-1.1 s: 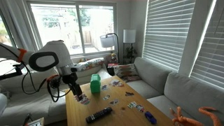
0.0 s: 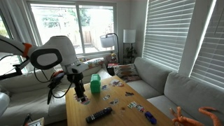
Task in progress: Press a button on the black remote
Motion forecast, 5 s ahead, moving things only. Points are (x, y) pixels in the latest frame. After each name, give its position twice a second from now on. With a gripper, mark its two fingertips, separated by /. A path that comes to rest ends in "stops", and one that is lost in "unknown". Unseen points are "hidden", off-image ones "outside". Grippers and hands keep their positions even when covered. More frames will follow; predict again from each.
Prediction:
gripper: (84, 101)/(84, 92) (87, 107)/(91, 98) (92, 111)/(95, 107) (99, 111)/(99, 111) (99, 114)/(99, 114) (99, 116)/(100, 116) (101, 116)/(101, 116) (102, 115)/(102, 115) stops

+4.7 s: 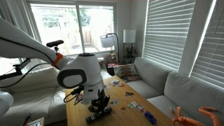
gripper: (103, 115)/(103, 115) (103, 115)/(103, 115) (103, 115)/(103, 115) (103, 116)/(103, 116) (103, 116)/(103, 116) (103, 116)/(103, 116) (103, 115)/(103, 115) (102, 115)/(105, 112) (98, 115)/(106, 106) (93, 112)/(99, 100) (92, 105)/(94, 94)

